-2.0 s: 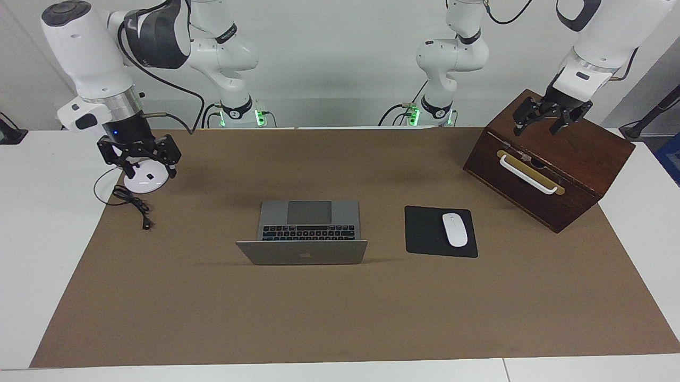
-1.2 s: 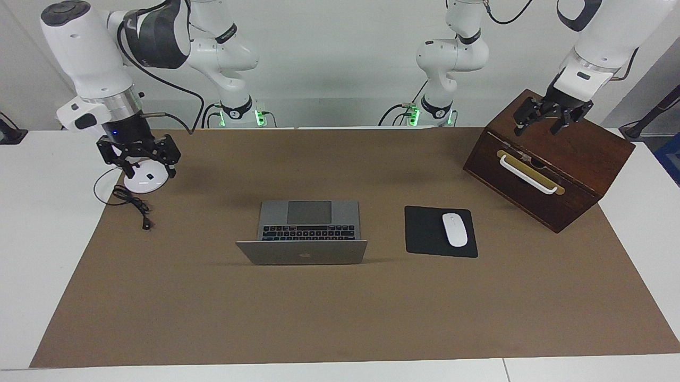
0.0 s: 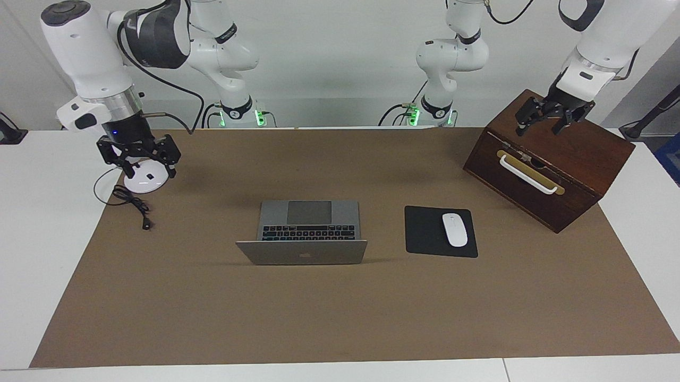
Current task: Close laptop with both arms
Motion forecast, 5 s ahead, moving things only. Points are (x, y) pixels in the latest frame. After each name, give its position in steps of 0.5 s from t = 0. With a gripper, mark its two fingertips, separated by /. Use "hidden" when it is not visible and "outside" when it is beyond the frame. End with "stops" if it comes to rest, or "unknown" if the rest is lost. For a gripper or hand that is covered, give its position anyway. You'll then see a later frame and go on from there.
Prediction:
robot's left gripper: (521, 132)/(554, 131) (521, 132)/(554, 131) (523, 134)/(551, 132) (537, 137)/(538, 137) (541, 140)/(541, 140) (532, 153)/(532, 153) (499, 166)/(499, 166) (439, 172)/(439, 172) (395, 180)/(395, 180) (367, 196)/(368, 197) (361, 211)/(361, 211)
robot's right gripper: (134, 176)/(172, 176) (134, 176)/(172, 176) (133, 177)/(172, 176) (124, 178)/(161, 176) (111, 192)/(124, 192) (111, 237)/(111, 237) (109, 274)/(109, 274) (137, 298)/(138, 298) (190, 298)/(190, 298) (230, 288)/(230, 288) (250, 276)/(250, 276)

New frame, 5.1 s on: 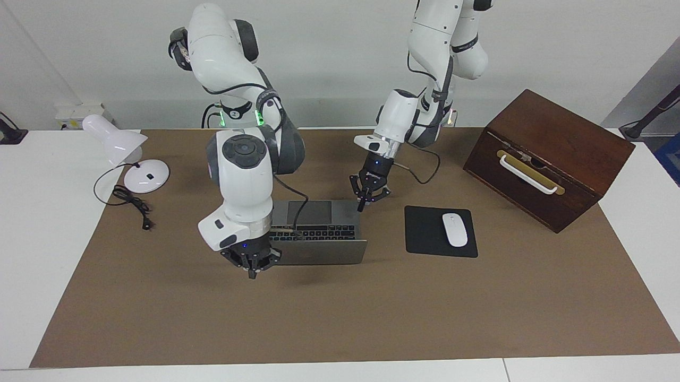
robot's right gripper: (252, 275)/(252, 276) (264, 269)/(265, 269) (262, 263)/(262, 263) (261, 251)/(262, 251) (264, 245)/(265, 245) (257, 238)/(257, 238) (255, 230)/(256, 230) (256, 232)/(257, 232) (263, 237)/(264, 237) (277, 239)/(277, 239) (285, 242)/(286, 242)

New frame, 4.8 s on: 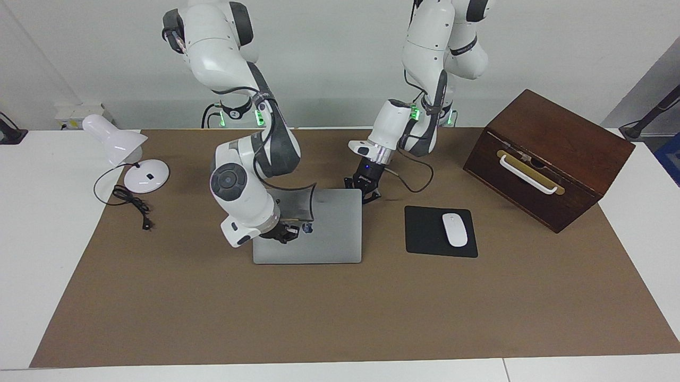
robot's left gripper: (352, 213)/(352, 213) (352, 213)/(352, 213) (352, 213)/(352, 213) (352, 213)/(352, 213) (352, 213)/(352, 213) (352, 213)/(352, 213) (352, 212)/(352, 212) (352, 209)/(352, 209) (354, 201)/(354, 201) (361, 191)/(361, 192) (372, 174)/(373, 174)
robot's right gripper: (284, 241)/(284, 241) (286, 243)/(286, 243) (286, 246)/(286, 246) (286, 245)/(286, 245) (280, 234)/(280, 234) (235, 229)/(236, 229) (169, 220)/(169, 220) (140, 191)/(148, 190) (144, 170)/(185, 166) (160, 157)/(202, 154) (147, 148)/(189, 147)

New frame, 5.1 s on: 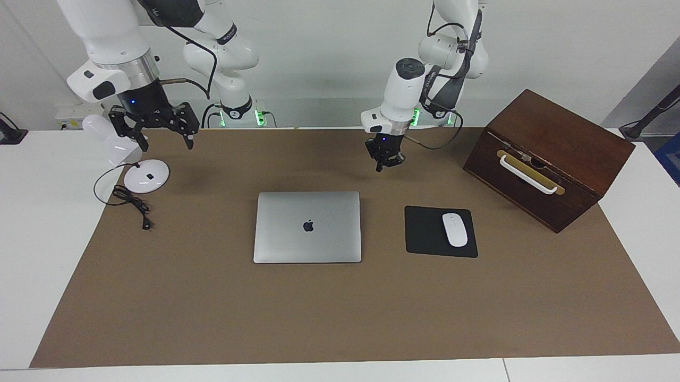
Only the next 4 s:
robot's left gripper: (379, 171)/(379, 171) (409, 166)/(416, 168) (451, 155)/(483, 161) (501, 146)/(536, 147) (527, 146)/(563, 146) (518, 153)/(552, 153) (512, 139)/(545, 140) (516, 139)/(550, 138) (516, 138)/(550, 137)

